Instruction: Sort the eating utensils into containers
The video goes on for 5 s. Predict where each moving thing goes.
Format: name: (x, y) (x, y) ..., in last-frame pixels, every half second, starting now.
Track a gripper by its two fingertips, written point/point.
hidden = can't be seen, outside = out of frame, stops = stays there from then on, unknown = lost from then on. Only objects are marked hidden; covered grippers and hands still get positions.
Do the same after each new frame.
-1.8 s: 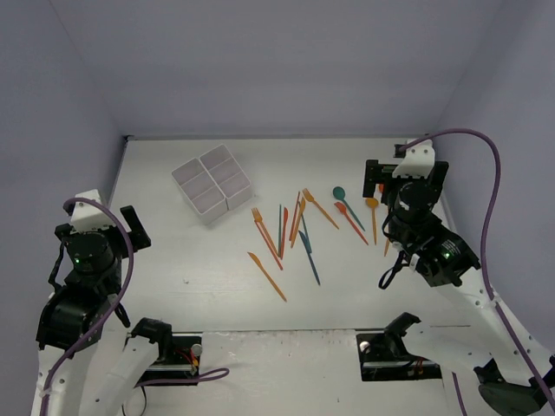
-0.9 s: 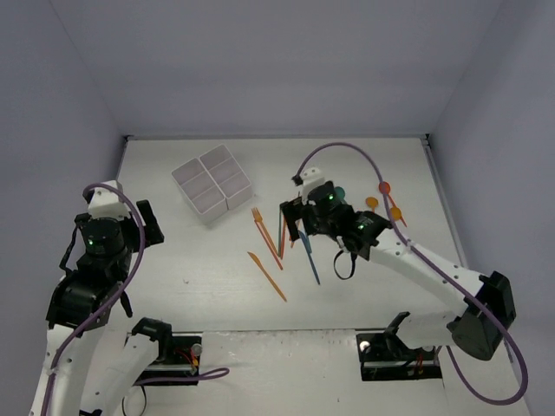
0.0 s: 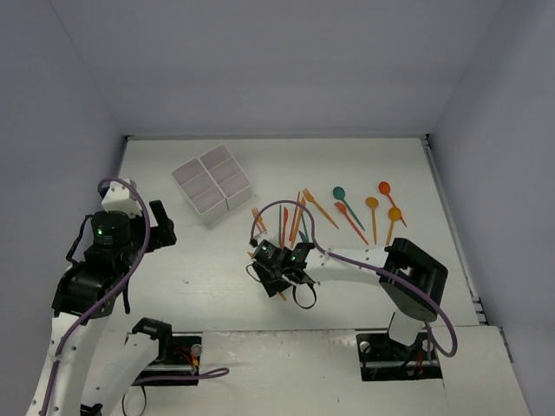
yellow-orange plastic knife: (267, 276) (266, 275) (256, 243) (245, 211) (241, 208) (237, 206) (224, 198) (201, 179) (179, 159) (183, 181) (184, 185)
robot's left gripper: (137, 228)/(173, 221) (148, 229)/(182, 223) (170, 216)/(201, 210) (200, 191)/(220, 187) (222, 185)/(236, 181) (236, 180)/(239, 180) (213, 164)/(215, 163) (156, 129)/(159, 128) (164, 135)/(167, 133) (167, 158)/(174, 155) (148, 153)/(172, 144)
robot's right gripper: (269, 290)/(281, 283) (272, 285)/(274, 284) (258, 250)/(260, 248) (256, 230)/(258, 227) (253, 229)/(256, 227) (252, 229)/(255, 226) (253, 235)/(285, 214) (294, 223)/(328, 210) (300, 231)/(334, 218) (298, 250)/(329, 240) (302, 265)/(325, 259)

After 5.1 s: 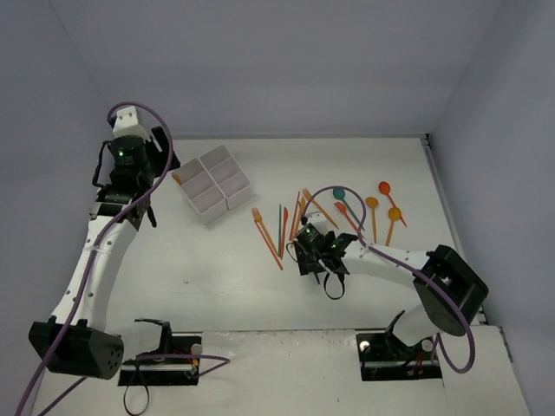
dark blue plastic knife: (310, 257) (307, 256) (305, 249) (304, 222) (304, 211) (305, 209) (292, 198) (204, 158) (171, 155) hidden hidden
robot's left gripper: (146, 157)/(171, 149) (155, 194)/(181, 189) (171, 198)/(194, 192) (237, 187)/(257, 188) (282, 175)/(301, 177) (302, 179)/(305, 179) (297, 174)/(300, 174) (185, 132)/(188, 130) (154, 132)/(157, 130) (161, 150)/(166, 148) (150, 154)/(169, 146)
robot's right gripper: (306, 267)/(326, 262) (303, 261)/(311, 259) (305, 261)/(308, 260) (304, 225)/(307, 224) (304, 215)/(307, 213) (305, 214)/(308, 213) (292, 222)/(320, 206) (298, 221)/(329, 205) (300, 224)/(332, 209) (300, 226)/(333, 213) (295, 231)/(322, 225)

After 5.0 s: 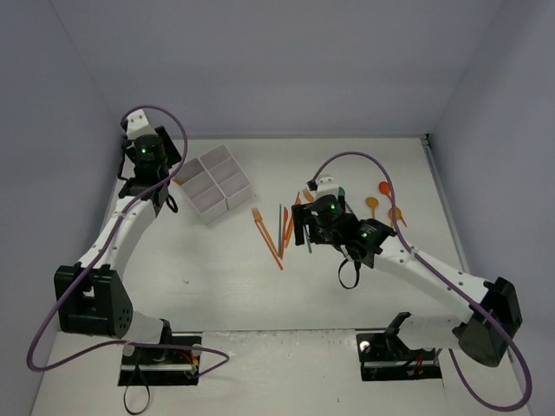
yellow-orange plastic knife: (292, 223) hidden hidden hidden hidden hidden hidden (304, 193) (299, 199) (293, 197) (288, 191)
robot's left gripper: (151, 155)/(169, 147) (145, 167)/(168, 160) (155, 194)/(177, 189) (159, 195)/(181, 190) (162, 196)/(183, 191) (163, 196)/(184, 192) (175, 195)/(196, 191) (236, 176)/(254, 176) (274, 172)/(293, 173) (290, 167)/(296, 167) (291, 169)/(293, 169)
robot's right gripper: (295, 230)/(323, 224) (289, 241)/(305, 239) (285, 246)/(296, 245) (283, 247)/(292, 246) (286, 245)/(293, 245) (291, 236)/(295, 236) (309, 240)/(312, 240) (311, 216)/(314, 216) (302, 215)/(305, 213) (302, 215)/(304, 213) (291, 217)/(317, 205)

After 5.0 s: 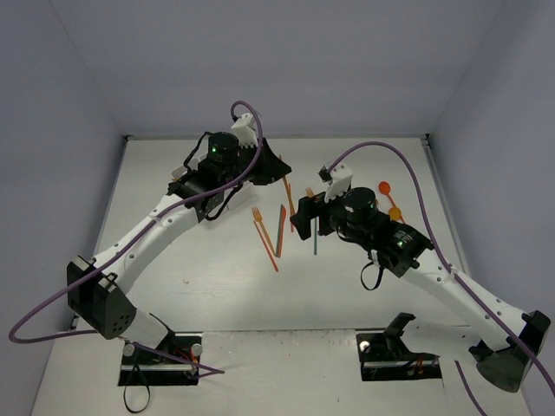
yellow-orange plastic knife: (288, 191) (225, 160) (188, 151) (185, 167) (181, 183) stops
robot's left gripper: (290, 168)/(292, 168) (217, 134)/(220, 133) (180, 130)/(183, 129) (172, 140)/(176, 138) (164, 161)/(180, 156) (141, 149)/(169, 141) (140, 181)/(170, 174) (142, 186)/(172, 179) stops
robot's right gripper: (291, 217)/(319, 204) (293, 218)/(323, 206) (293, 224)/(323, 212) (288, 232)/(317, 220) (288, 242)/(309, 236) (284, 245)/(302, 243) (282, 250)/(300, 248) (281, 245)/(298, 244) (283, 244)/(299, 243) (283, 241)/(299, 240) (277, 239)/(293, 238)

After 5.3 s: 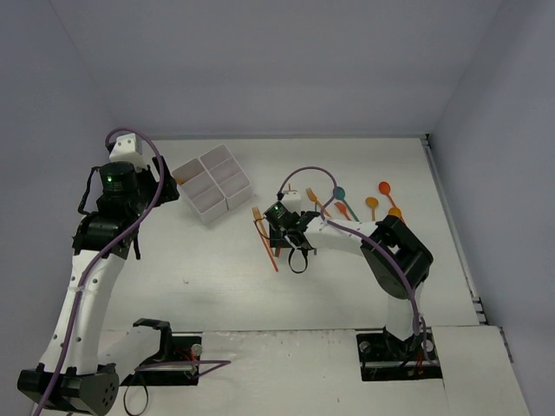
red-orange plastic knife: (281, 231) (284, 231) (287, 232) (287, 232) (287, 232) (288, 235) (290, 236) (290, 234) (287, 219) (282, 205) (280, 205)
robot's left gripper: (145, 187)/(174, 181) (147, 188)/(176, 181) (148, 188)/(176, 181) (149, 189)/(177, 183) (149, 190)/(177, 184) (150, 190)/(178, 184) (153, 191)/(181, 184) (165, 188)/(192, 182) (206, 178)/(228, 175) (246, 179)/(267, 176) (270, 182)/(281, 180)
robot's right gripper: (278, 241)/(294, 240) (281, 242)/(296, 241) (288, 238)/(303, 236) (286, 218)/(300, 217) (285, 224)/(298, 223) (289, 233)/(302, 232) (290, 244)/(296, 243) (290, 244)/(293, 244) (290, 221)/(293, 220) (286, 218)/(289, 216) (284, 217)/(287, 215)

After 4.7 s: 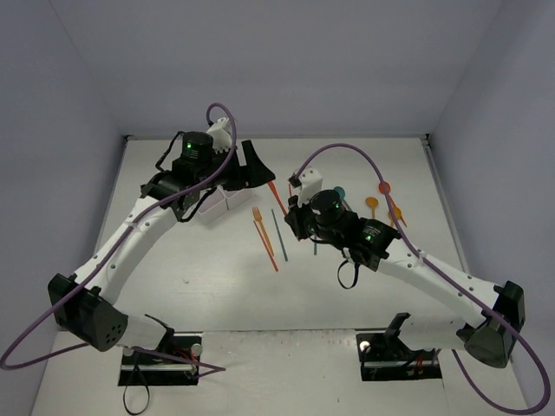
red-orange plastic knife: (280, 205) (280, 205) (274, 192) (214, 165) (179, 152) (179, 171) (181, 182) (181, 182) hidden hidden hidden
teal chopstick: (279, 235) (279, 235) (279, 235) (279, 235) (279, 235) (279, 235) (279, 235) (279, 235) (281, 234) (284, 230) (286, 215)
robot's left gripper: (255, 179)/(275, 176) (275, 180)/(278, 179) (276, 172)/(278, 171) (201, 140)/(204, 139) (162, 130)/(165, 129) (164, 143)/(166, 142) (156, 157)/(171, 149) (156, 159)/(182, 151) (182, 189)/(208, 179) (219, 194)/(246, 188) (260, 181)/(281, 176)
robot's right gripper: (286, 218)/(289, 216) (284, 216)/(286, 215) (273, 221)/(298, 207) (285, 222)/(313, 210) (293, 220)/(322, 210) (298, 225)/(326, 216) (295, 234)/(319, 226) (284, 242)/(297, 238) (281, 247)/(289, 245) (287, 242)/(289, 242) (290, 214)/(293, 213)

